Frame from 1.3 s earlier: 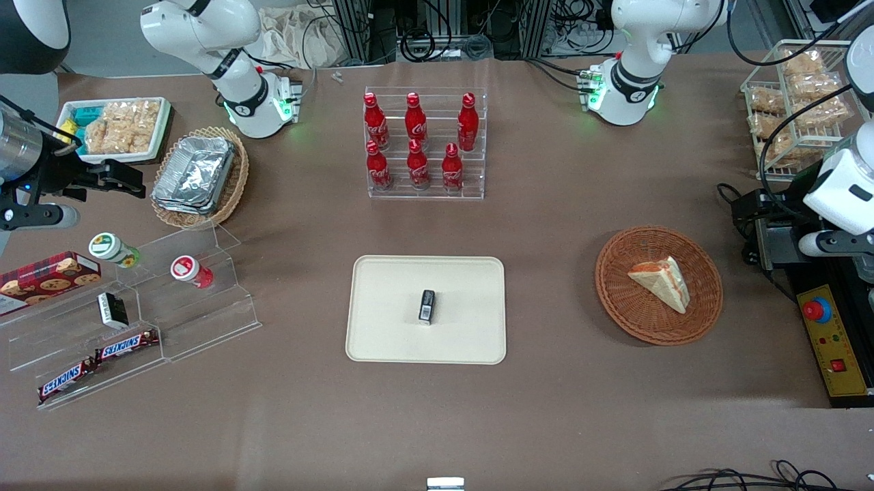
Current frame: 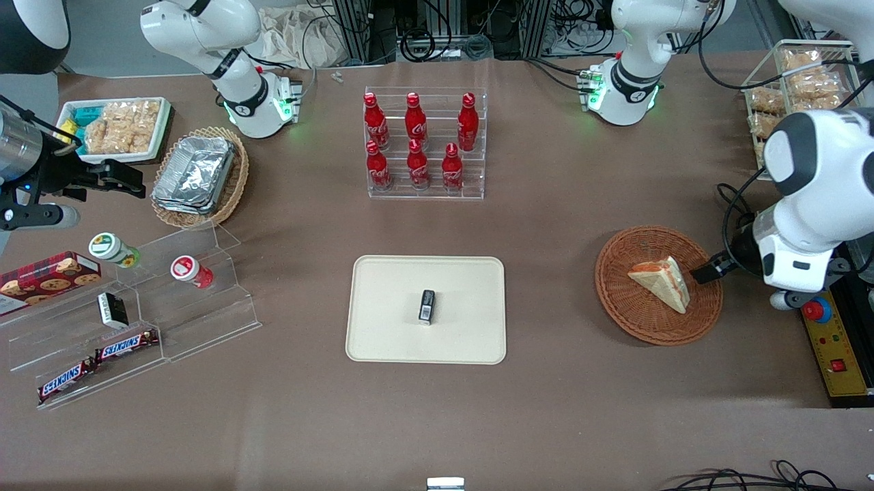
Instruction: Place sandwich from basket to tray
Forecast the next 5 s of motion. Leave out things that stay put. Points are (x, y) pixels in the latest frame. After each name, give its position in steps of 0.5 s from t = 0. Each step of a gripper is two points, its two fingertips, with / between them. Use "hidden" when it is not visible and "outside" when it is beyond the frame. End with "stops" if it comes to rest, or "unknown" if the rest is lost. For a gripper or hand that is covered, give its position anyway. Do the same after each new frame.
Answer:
triangular sandwich: (662, 282) (662, 282) (662, 282) (662, 282) (661, 283) (652, 285) (635, 278) (618, 271) (578, 281) (524, 301) (482, 316)
gripper: (701, 281)/(735, 258) (678, 298)/(700, 269) (670, 299)/(692, 270) (662, 294)/(684, 265) (658, 293)/(674, 273) (657, 290)/(664, 281) (679, 278)/(684, 273) (641, 261)/(649, 258) (564, 262)/(572, 261) (498, 295)/(506, 295) (479, 308)/(485, 309)

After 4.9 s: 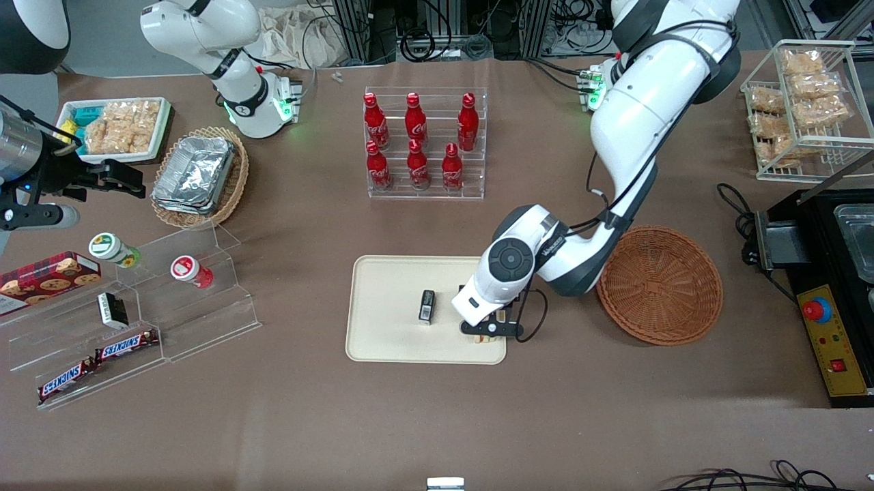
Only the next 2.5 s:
gripper: (480, 306)/(487, 306) (475, 312)/(499, 313) (551, 288)/(598, 280) (685, 269)/(736, 266) (736, 233)/(789, 235) (740, 246)/(796, 248)

